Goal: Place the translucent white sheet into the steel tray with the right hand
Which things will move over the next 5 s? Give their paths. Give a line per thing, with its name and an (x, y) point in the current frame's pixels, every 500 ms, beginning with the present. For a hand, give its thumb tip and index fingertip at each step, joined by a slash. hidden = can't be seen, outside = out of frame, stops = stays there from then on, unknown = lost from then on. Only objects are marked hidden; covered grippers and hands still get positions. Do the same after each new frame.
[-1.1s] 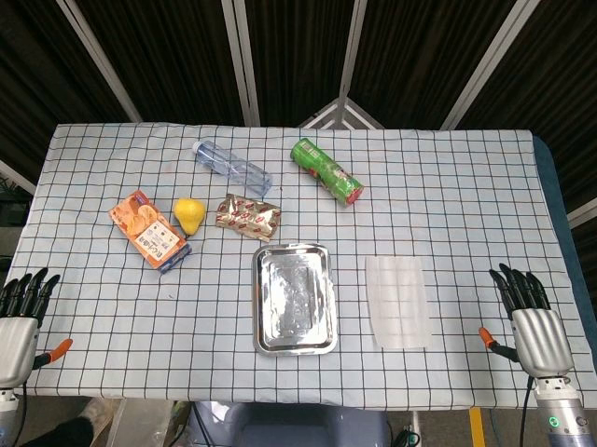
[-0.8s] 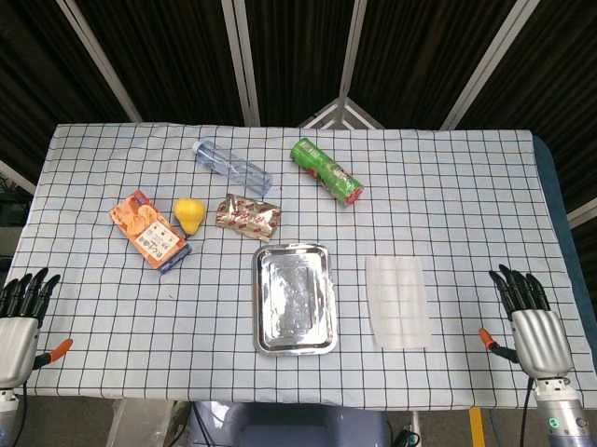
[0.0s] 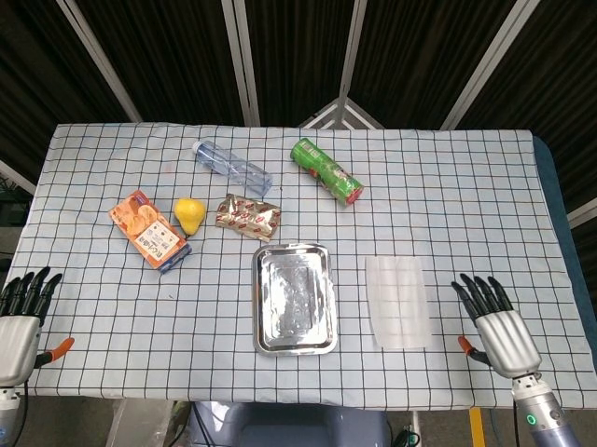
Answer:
translucent white sheet: (397, 302) (397, 302) (397, 302) (397, 302) (397, 302) (396, 298) (393, 291) (378, 272) (350, 274) (312, 290) (305, 284)
right robot hand: (461, 337)/(453, 283) (429, 345)/(413, 301) (442, 353)/(427, 307) (434, 353)/(420, 314) (428, 348)/(424, 325) (425, 341)/(425, 338) (420, 330)/(421, 327) (408, 288)/(411, 285) (380, 286)/(383, 283) (341, 300)/(344, 297) (335, 308)/(337, 305)

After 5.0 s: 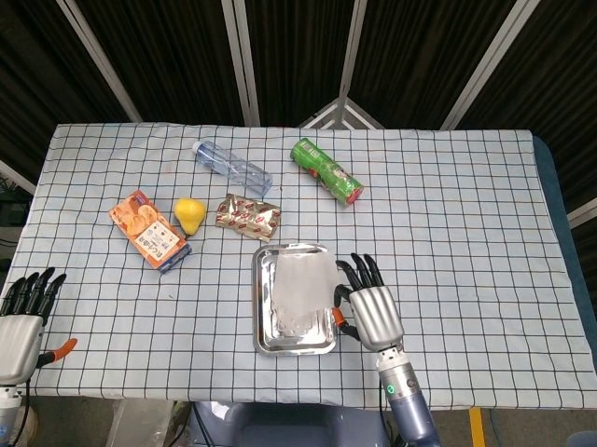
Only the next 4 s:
translucent white sheet: (305, 284) (303, 291) (298, 297) (297, 298) (297, 298) (297, 298) (295, 298) (290, 300) (289, 300)
right robot hand: (335, 308)/(337, 305) (328, 324)/(330, 321) (325, 332)/(319, 308) (345, 325)/(332, 291) (355, 319)/(337, 288) (335, 331)/(313, 300) (323, 343)/(303, 317) (321, 344)/(301, 320) (321, 339)/(300, 312)

